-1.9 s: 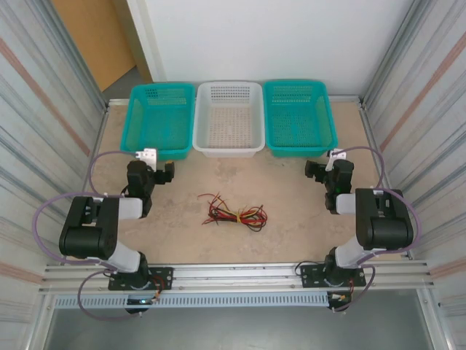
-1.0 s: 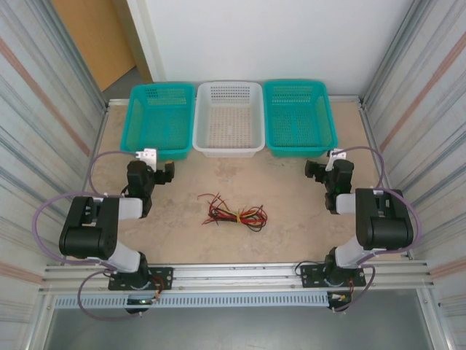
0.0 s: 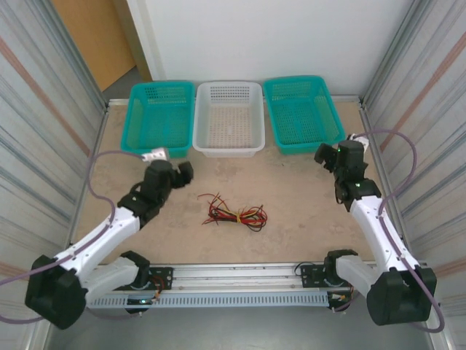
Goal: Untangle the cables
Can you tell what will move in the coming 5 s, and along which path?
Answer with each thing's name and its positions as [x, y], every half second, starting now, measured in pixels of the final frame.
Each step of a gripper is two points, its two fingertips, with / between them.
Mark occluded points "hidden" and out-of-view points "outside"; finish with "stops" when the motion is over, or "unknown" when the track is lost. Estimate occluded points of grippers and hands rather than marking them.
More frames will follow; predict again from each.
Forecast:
robot's left gripper: [163, 170]/[185, 164] [179, 192]/[202, 189] [194, 210]/[216, 206] [197, 221]/[218, 214] [209, 224]/[231, 213] [210, 221]/[231, 211] [210, 225]/[231, 216] [210, 221]/[231, 212] [207, 220]/[228, 211] [204, 217]/[225, 207] [204, 217]/[225, 208]
robot's right gripper: [325, 149]/[350, 161] [301, 152]/[327, 160] [265, 138]/[286, 143] [251, 135]/[272, 138] [292, 139]/[315, 144] [335, 141]/[348, 150] [332, 145]/[334, 145] [330, 142]/[333, 143] [306, 127]/[323, 129] [265, 130]/[280, 134] [266, 145]/[281, 147]

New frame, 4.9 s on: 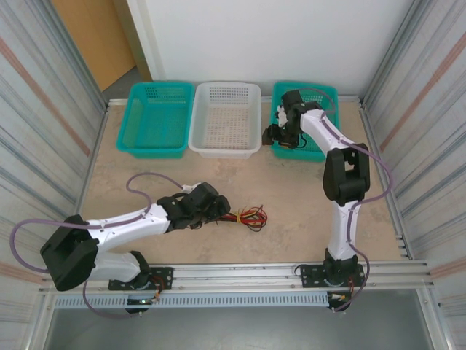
teal plastic basket: [305, 120] [304, 121] [301, 122] [298, 122] stops
red, black and yellow cable bundle: [235, 214] [235, 214] [235, 214] [236, 215] [237, 215] [237, 215] [228, 196] [219, 180] [213, 180] [211, 182] [208, 183]
yellow cable: [237, 214] [237, 214] [237, 214] [239, 214] [239, 214] [239, 214] [229, 197] [220, 182] [216, 181] [213, 183] [210, 184]
robot's left gripper: [204, 217]/[225, 207] [205, 217]/[225, 208] [202, 216]/[223, 208] [208, 223]/[230, 215] [205, 221]/[225, 207] [194, 219]/[213, 206] [194, 208]/[213, 197] [205, 190]/[214, 175] [197, 190]/[211, 180] [199, 186]/[209, 172] [193, 183]/[201, 169]
robot's right gripper: [266, 144]/[280, 146] [265, 125]/[283, 128] [255, 120]/[272, 125] [250, 124]/[267, 129] [261, 152]/[281, 152] [243, 208]/[249, 206] [239, 193]/[240, 193] [228, 180]/[228, 180] [225, 177]/[225, 177] [218, 181]/[219, 181] [218, 181]/[218, 181]

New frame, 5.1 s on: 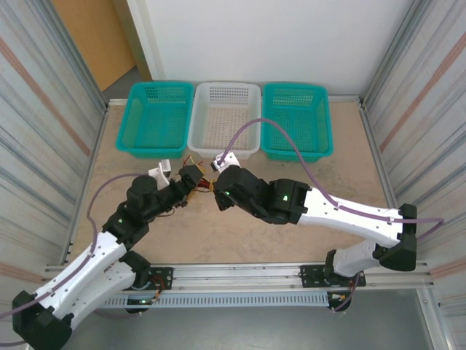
red, black and yellow cable bundle: [208, 184] [211, 180] [215, 177] [219, 174] [224, 140] [208, 119] [206, 131] [212, 146] [215, 158] [206, 140] [197, 121]
yellow cable: [209, 184] [213, 181] [218, 177] [222, 173] [221, 145] [213, 138] [212, 142] [223, 146] [229, 147] [220, 141] [210, 136]
robot's left gripper: [197, 186]/[205, 172] [208, 180]/[211, 174] [207, 172]/[209, 170] [218, 165]/[219, 163] [225, 126]/[225, 124] [200, 104]/[201, 103] [200, 120]/[202, 119] [208, 135]/[210, 135] [212, 148]/[214, 149] [199, 136]/[199, 136] [189, 115]/[188, 114]
robot's right gripper: [218, 181]/[218, 181] [213, 183]/[213, 183] [223, 171]/[224, 171] [252, 163]/[253, 163] [241, 163]/[241, 163] [232, 171]/[233, 171] [244, 160]/[245, 160] [266, 132]/[266, 132] [280, 108]/[280, 108] [274, 121]/[274, 122] [254, 147]/[254, 147]

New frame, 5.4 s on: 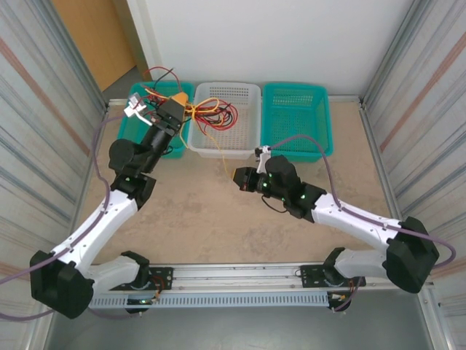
red, black and yellow cable bundle: [190, 106] [200, 115] [210, 124] [206, 124] [198, 120] [190, 117] [200, 120] [212, 121] [218, 95] [204, 79] [188, 87]
yellow cable: [203, 131] [212, 130] [220, 128] [219, 130] [214, 133] [210, 135] [220, 133] [231, 128] [233, 115] [213, 124] [217, 126]
robot's left gripper: [184, 96]/[184, 95] [181, 93]/[181, 91] [191, 115]/[190, 112] [230, 106]/[230, 103] [189, 79]/[191, 78] [181, 106]/[184, 105] [205, 135]/[207, 136] [214, 131]/[214, 132] [231, 86]/[231, 87] [202, 59]/[205, 60] [176, 82]/[177, 79]
robot's right gripper: [233, 173]/[233, 173] [218, 185]/[219, 185] [272, 119]/[273, 119] [232, 150]/[232, 150] [213, 184]/[213, 184] [243, 162]/[243, 162] [292, 102]/[292, 102] [302, 94]/[302, 94] [257, 141]/[257, 141] [219, 185]/[220, 185] [249, 161]/[250, 161]

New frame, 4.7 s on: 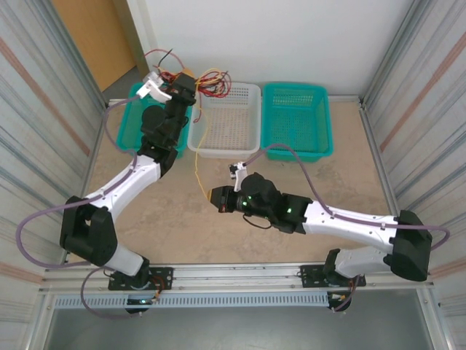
red, black and yellow cable bundle: [194, 79] [183, 92] [225, 106] [135, 120] [169, 158] [212, 195] [219, 199] stops
yellow cable: [202, 135] [226, 120] [241, 131] [257, 140] [303, 107] [268, 120] [258, 119] [248, 127] [237, 150] [231, 155] [226, 159]
robot's left gripper: [185, 72]/[187, 70] [175, 85]/[175, 82] [220, 98]/[219, 95] [142, 107]/[142, 104] [151, 151]/[152, 148] [211, 193]/[213, 191] [202, 189]/[217, 176] [142, 145]/[158, 137] [180, 136]/[193, 135] [171, 146]/[190, 145] [181, 148]/[182, 148]
robot's right gripper: [210, 193]/[210, 193] [283, 136]/[284, 137] [274, 142]/[275, 142] [301, 161]/[301, 161] [362, 144]/[362, 144] [331, 152]/[332, 152] [331, 153]/[331, 153] [321, 148]/[322, 148] [308, 151]/[308, 151] [306, 147]/[306, 147] [303, 145]/[308, 146]

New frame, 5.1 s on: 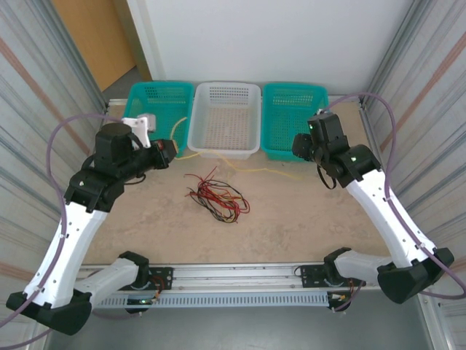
yellow cable: [225, 160] [166, 106] [161, 117] [157, 128] stops
robot's left gripper: [175, 145]/[176, 145] [119, 131]/[120, 130] [126, 137]/[126, 136] [130, 141]/[136, 132] [120, 137]/[139, 121] [165, 158]/[183, 155] [184, 210]/[200, 206] [186, 208]/[203, 204] [185, 202]/[202, 198] [189, 191]/[205, 188] [205, 183]/[220, 180]
robot's right gripper: [300, 142]/[316, 145] [309, 156]/[329, 161] [298, 175]/[317, 179] [296, 176]/[315, 180] [267, 188]/[286, 188] [236, 205]/[247, 203] [224, 177]/[232, 177] [225, 176]/[225, 176] [223, 164]/[223, 164] [242, 157]/[242, 157] [239, 141]/[239, 141]

